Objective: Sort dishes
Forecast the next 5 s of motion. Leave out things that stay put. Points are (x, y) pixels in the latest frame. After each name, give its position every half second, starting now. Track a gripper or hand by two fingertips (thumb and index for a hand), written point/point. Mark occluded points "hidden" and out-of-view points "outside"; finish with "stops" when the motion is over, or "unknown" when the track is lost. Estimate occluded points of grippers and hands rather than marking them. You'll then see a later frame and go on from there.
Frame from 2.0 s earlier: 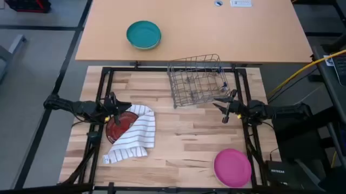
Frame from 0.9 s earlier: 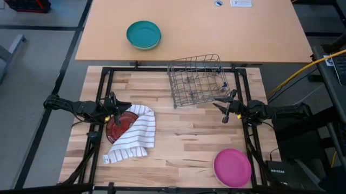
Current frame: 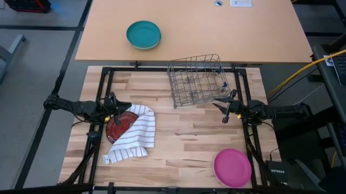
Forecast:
pink plate: (232, 168) (232, 168) (232, 168) (232, 168) (232, 168) (232, 168) (232, 168) (235, 166) (228, 159) (214, 147) (211, 132)
white and green bowl: hidden hidden hidden hidden hidden hidden hidden (235, 166) (227, 160) (215, 149) (212, 147)
robot's right gripper: (213, 103)/(214, 99) (215, 110)/(216, 106) (218, 121)/(216, 117) (221, 139)/(218, 135) (228, 144)/(225, 142) (227, 152)/(224, 149) (227, 152)/(224, 148) (225, 150)/(225, 149) (218, 144)/(218, 144) (205, 130)/(205, 129) (200, 116)/(199, 115)

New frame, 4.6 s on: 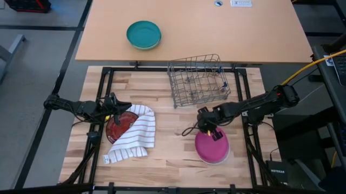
pink plate: (211, 144) (211, 129) (211, 114) (212, 98) (213, 80) (215, 62) (216, 66) (215, 70) (214, 70) (208, 72) (203, 73)
robot's right gripper: (203, 128)/(203, 127) (199, 113)/(199, 113) (202, 106)/(202, 106) (201, 92)/(201, 92) (205, 67)/(205, 66) (221, 45)/(222, 45) (223, 52)/(223, 52) (217, 55)/(217, 55) (211, 55)/(211, 55) (207, 56)/(207, 56) (198, 59)/(198, 59)

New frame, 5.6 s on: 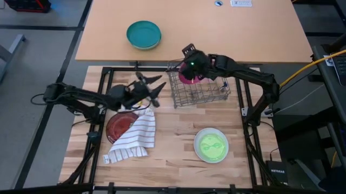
pink plate: (193, 72) (186, 72) (182, 71) (181, 69) (180, 67) (180, 67) (180, 66) (182, 67) stops
robot's left gripper: (163, 75)/(167, 81) (170, 67)/(176, 73) (169, 63)/(175, 69) (170, 63)/(170, 64) (169, 63)/(170, 63) (169, 62)/(169, 62) (168, 60)/(168, 61) (168, 59)/(168, 59) (170, 63)/(170, 63) stops
robot's right gripper: (188, 58)/(188, 58) (185, 57)/(184, 56) (180, 57)/(180, 57) (180, 57)/(179, 56) (180, 57)/(180, 55) (186, 50)/(186, 43) (212, 36)/(216, 29) (221, 48)/(225, 41) (231, 61)/(234, 55) (234, 73)/(236, 67) (229, 85)/(232, 80)

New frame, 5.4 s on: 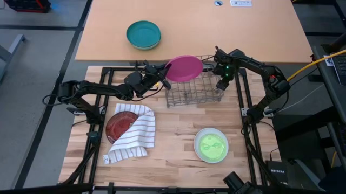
pink plate: (184, 68) (181, 66) (176, 62) (174, 66) (173, 71) (173, 74) (174, 76) (175, 77) (176, 77) (177, 78) (178, 80)
wire dish rack: (194, 81) (184, 80) (177, 82) stops
robot's left gripper: (170, 64)/(171, 64) (168, 62)/(168, 62) (162, 60)/(163, 60) (158, 66)/(159, 67) (159, 71)/(160, 71) (161, 72)/(161, 73) (162, 73)/(163, 74) (163, 74)/(164, 74) (164, 76)/(165, 77) (164, 81)/(169, 85) (166, 86)/(170, 91)
robot's right gripper: (223, 88)/(225, 83) (214, 93)/(217, 89) (207, 97)/(208, 92) (208, 93)/(209, 87) (210, 84)/(211, 78) (197, 69)/(198, 61) (187, 67)/(187, 59) (184, 65)/(184, 61) (184, 64)/(183, 63) (184, 65)/(184, 64) (181, 70)/(181, 70)

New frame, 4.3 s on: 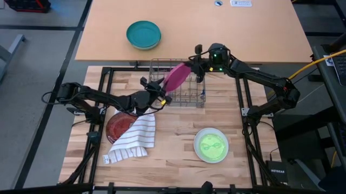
pink plate: (177, 78) (178, 79) (178, 81) (177, 81) (176, 81) (175, 81) (177, 81) (177, 84) (174, 84) stops
human hand: outside outside (205, 193)/(201, 193) (200, 193)/(194, 193) (195, 193)/(187, 193) (194, 193)/(188, 193) (196, 193)/(189, 191) (195, 193)/(189, 193) (190, 189)/(183, 188) (191, 187)/(185, 185) (191, 185)/(184, 183)
robot's left gripper: (164, 78)/(168, 81) (166, 85)/(170, 90) (165, 86)/(169, 91) (163, 85)/(167, 89) (162, 84)/(167, 89) (162, 84)/(166, 88) stops
robot's right gripper: (183, 63)/(183, 63) (183, 67)/(183, 66) (178, 72)/(177, 72) (174, 75)/(174, 75) (173, 76)/(173, 76) (173, 78)/(173, 78) (175, 77)/(175, 77) (176, 79)/(176, 79) (173, 79)/(172, 79) (173, 77)/(173, 77) (173, 77)/(172, 76)

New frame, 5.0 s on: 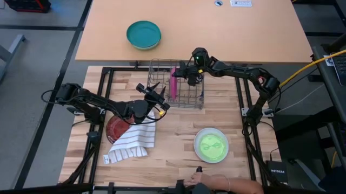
human hand: (191, 185)/(184, 183) (192, 185)/(186, 182) (194, 185)/(189, 181) (195, 185)/(191, 179) outside outside outside outside outside outside outside
robot's left gripper: (160, 82)/(165, 86) (160, 82)/(165, 86) (160, 82)/(165, 86) (160, 82)/(165, 86) (165, 82)/(170, 87) (179, 110)/(180, 116) (175, 125)/(175, 132) (175, 125)/(175, 131) stops
robot's right gripper: (173, 77)/(172, 76) (173, 76)/(170, 74) (175, 72)/(172, 70) (178, 66)/(175, 63) (195, 50)/(193, 46) (230, 44)/(231, 39) (218, 61)/(219, 56) (203, 100)/(207, 95) (213, 124)/(214, 117) (215, 133)/(214, 127) (210, 135)/(208, 130)

